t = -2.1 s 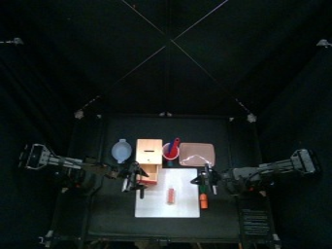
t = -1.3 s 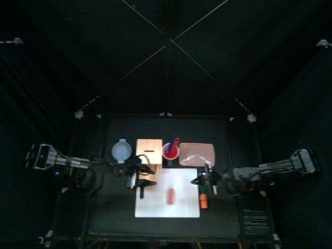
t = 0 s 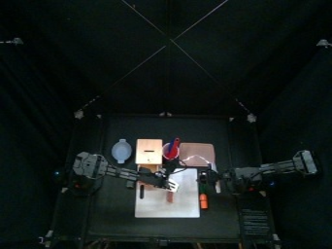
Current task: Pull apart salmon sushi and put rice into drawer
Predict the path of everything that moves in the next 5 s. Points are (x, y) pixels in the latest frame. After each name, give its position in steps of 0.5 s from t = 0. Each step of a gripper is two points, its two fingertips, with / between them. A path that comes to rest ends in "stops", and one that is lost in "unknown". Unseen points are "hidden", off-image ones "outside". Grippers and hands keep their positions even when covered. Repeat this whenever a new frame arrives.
salmon slice: (171, 196) (171, 196) (171, 196) (171, 196) (171, 196) (173, 194) (176, 191) (176, 185) (170, 178) (169, 174) (172, 177)
white sushi rice block: (171, 197) (171, 197) (171, 197) (171, 197) (171, 197) (174, 195) (177, 193) (178, 186) (173, 179) (172, 174) (175, 178)
left gripper: (174, 182)/(171, 192) (172, 191)/(169, 200) (172, 192)/(169, 201) (172, 193)/(170, 199) (172, 194)/(170, 198) (174, 192)/(172, 195) (176, 190)/(174, 193) (175, 183)/(173, 187) (170, 176)/(168, 180) (169, 172)/(168, 176) (171, 175)/(170, 179)
right gripper: (200, 179)/(200, 181) (202, 178)/(202, 180) (202, 178)/(202, 180) (202, 178)/(202, 180) (202, 178)/(202, 180) (202, 178)/(202, 180) (201, 178)/(201, 180) (198, 178)/(198, 180) (191, 177)/(191, 180) (186, 170)/(185, 181) (181, 170)/(179, 182)

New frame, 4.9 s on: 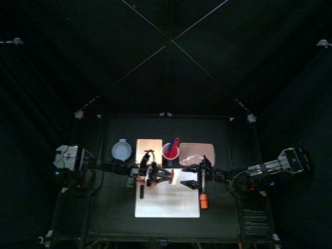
salmon slice: (172, 176) (172, 180) (172, 180) (173, 179) (173, 178) (174, 178) (173, 178) (170, 178) (168, 181) (168, 188) (168, 194)
white sushi rice block: (175, 177) (175, 181) (175, 181) (176, 180) (177, 178) (177, 178) (178, 178) (180, 178) (182, 181) (185, 185) (186, 188)
left gripper: (171, 174)/(170, 178) (172, 178)/(171, 182) (172, 178)/(171, 182) (172, 177)/(171, 181) (173, 176)/(172, 180) (173, 176)/(172, 180) (172, 176)/(171, 180) (169, 175)/(169, 180) (168, 179)/(168, 183) (168, 186)/(167, 190) (168, 193)/(166, 196)
right gripper: (182, 170)/(180, 182) (177, 173)/(177, 185) (177, 173)/(177, 185) (176, 172)/(176, 185) (176, 172)/(175, 184) (177, 173)/(175, 184) (179, 174)/(176, 183) (181, 175)/(178, 183) (184, 177)/(180, 185) (186, 181)/(183, 189) (189, 185)/(185, 192)

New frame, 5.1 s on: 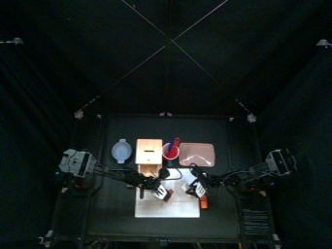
left gripper: (169, 194)/(167, 198) (166, 195)/(164, 199) (165, 194)/(162, 199) (165, 193)/(162, 200) (168, 190)/(162, 202) (164, 183)/(166, 192) (154, 183)/(154, 192) (150, 180)/(150, 188) (151, 178)/(151, 186) (152, 177)/(151, 185) (152, 175)/(151, 184)
right gripper: (189, 185)/(185, 192) (188, 187)/(184, 194) (187, 187)/(183, 195) (186, 187)/(181, 196) (186, 187)/(181, 196) (184, 185)/(185, 198) (187, 184)/(189, 198) (188, 183)/(190, 197) (188, 184)/(189, 196) stops

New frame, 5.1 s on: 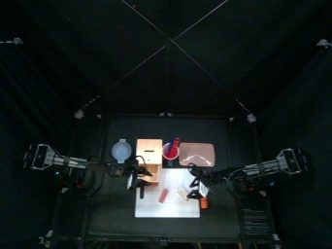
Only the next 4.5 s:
white sushi rice block: (184, 193) (184, 193) (184, 193) (184, 193) (183, 193) (173, 187) (157, 176) (151, 174) (149, 176) (148, 177)
left gripper: (153, 175)/(151, 184) (153, 174)/(151, 182) (147, 169)/(147, 177) (142, 167)/(142, 176) (142, 167)/(142, 176) (142, 167)/(142, 176) (138, 164)/(138, 172) (136, 162)/(136, 171) stops
right gripper: (189, 187)/(187, 196) (191, 187)/(187, 195) (188, 189)/(183, 197) (187, 191)/(180, 197) (186, 191)/(180, 196) (175, 185)/(170, 190) (159, 174)/(155, 180) (153, 172)/(149, 177) (152, 170)/(147, 176) (158, 172)/(153, 179)

